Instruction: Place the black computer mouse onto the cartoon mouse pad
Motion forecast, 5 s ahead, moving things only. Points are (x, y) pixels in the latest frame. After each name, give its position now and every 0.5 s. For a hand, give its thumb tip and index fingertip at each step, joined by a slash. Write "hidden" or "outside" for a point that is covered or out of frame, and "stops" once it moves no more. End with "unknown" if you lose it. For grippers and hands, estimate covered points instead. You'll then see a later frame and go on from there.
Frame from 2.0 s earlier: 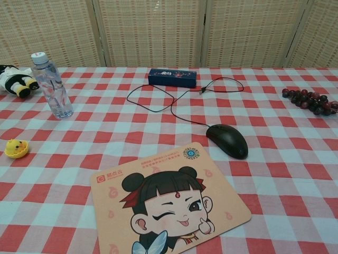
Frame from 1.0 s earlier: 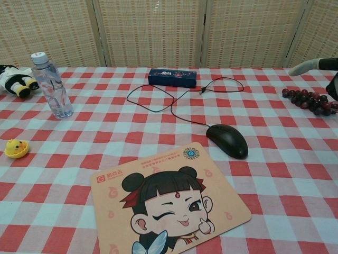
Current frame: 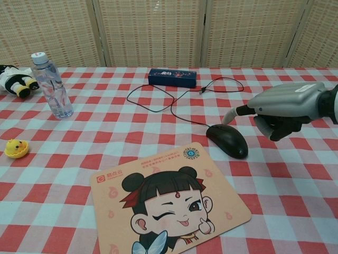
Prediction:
black wired computer mouse: (228, 141) (228, 141) (228, 141) (231, 139) (250, 133) (261, 129) (264, 128) (263, 128) (262, 128) (247, 131) (232, 132)
silver robot hand: (256, 119)/(224, 123) (244, 126)/(218, 133) (236, 129)/(212, 138) (238, 128)/(216, 137) (259, 122)/(237, 130) (282, 112)/(256, 120) (314, 107)/(286, 114) (320, 115)/(293, 122) (304, 120)/(280, 126) (289, 126)/(264, 133) (268, 128)/(243, 136)

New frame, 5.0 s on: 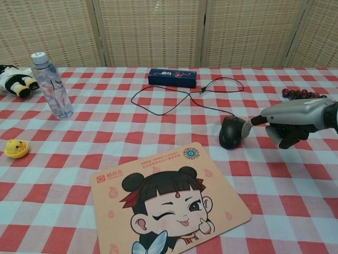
black wired computer mouse: (232, 132) (229, 132) (229, 132) (229, 132) (229, 132) (230, 132) (231, 134) (226, 131) (209, 133) (190, 144) (176, 159)
silver robot hand: (268, 128)/(243, 136) (263, 118)/(236, 126) (261, 115)/(231, 109) (254, 135)/(219, 107) (247, 135)/(214, 111) (243, 134)/(214, 118) (244, 136)/(221, 122) (238, 137)/(216, 121) (221, 138)/(197, 122) (204, 148)/(175, 134) (192, 162)/(159, 149)

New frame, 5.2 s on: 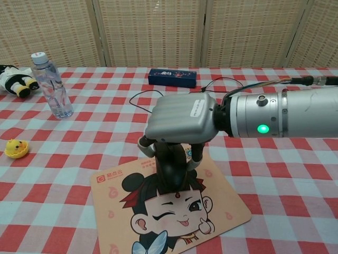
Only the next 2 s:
black wired computer mouse: (171, 165) (160, 180) (153, 187) stops
silver robot hand: (187, 168)/(153, 156) (176, 181)/(140, 170) (180, 174)/(120, 156) (215, 151)/(173, 129) (253, 132)/(226, 110)

